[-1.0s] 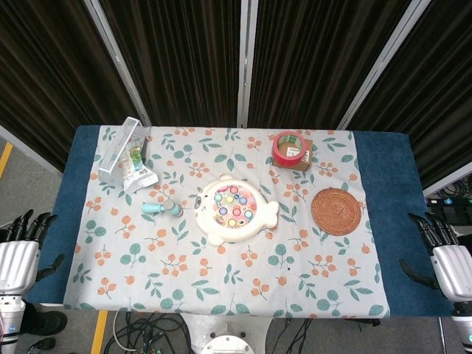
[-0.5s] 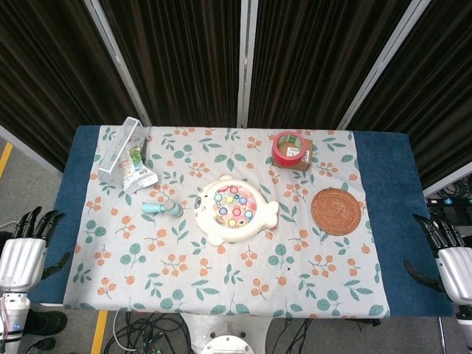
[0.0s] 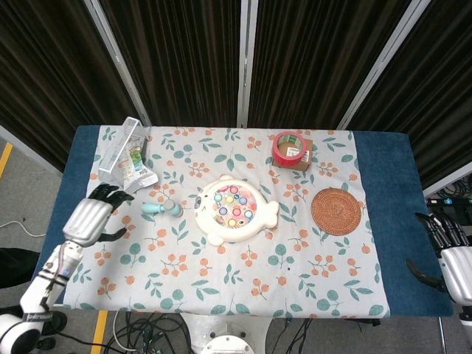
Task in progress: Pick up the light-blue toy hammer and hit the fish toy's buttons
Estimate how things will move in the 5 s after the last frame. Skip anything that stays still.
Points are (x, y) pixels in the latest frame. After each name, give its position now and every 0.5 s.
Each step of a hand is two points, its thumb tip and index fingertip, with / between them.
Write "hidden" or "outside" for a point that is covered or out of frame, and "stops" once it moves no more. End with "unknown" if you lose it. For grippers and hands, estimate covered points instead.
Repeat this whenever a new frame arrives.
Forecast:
light-blue toy hammer: (164, 209) (164, 209) (164, 209) (164, 209) (164, 209) (164, 208) (164, 207) (180, 194) (206, 192) (207, 192) (210, 191)
left robot hand: (125, 229)/(133, 198) (153, 218)/(160, 193) (162, 216)/(167, 198) (166, 215)/(169, 198) (167, 214)/(168, 199) (167, 212)/(167, 200) (168, 210)/(166, 200) (181, 198)/(181, 188) (208, 196)/(207, 187) (210, 195)/(209, 186) (213, 195)/(211, 185)
right robot hand: (407, 260)/(415, 214) (408, 258)/(416, 212) (408, 257)/(416, 210) (407, 256)/(415, 210) (406, 256)/(414, 210) (407, 258)/(415, 211) (409, 259)/(417, 212) (412, 263)/(421, 218) (413, 264)/(423, 218) stops

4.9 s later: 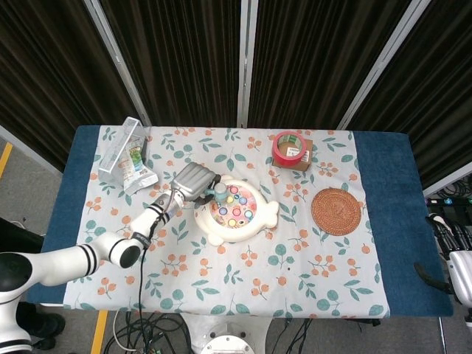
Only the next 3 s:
light-blue toy hammer: (210, 192) (207, 190) (178, 196) (166, 207) (164, 209) stops
left robot hand: (213, 195)/(212, 186) (210, 193)/(209, 184) (180, 200)/(178, 190) (169, 212)/(168, 201) (167, 217)/(169, 202) (144, 209)/(147, 184) (88, 220)/(84, 189)

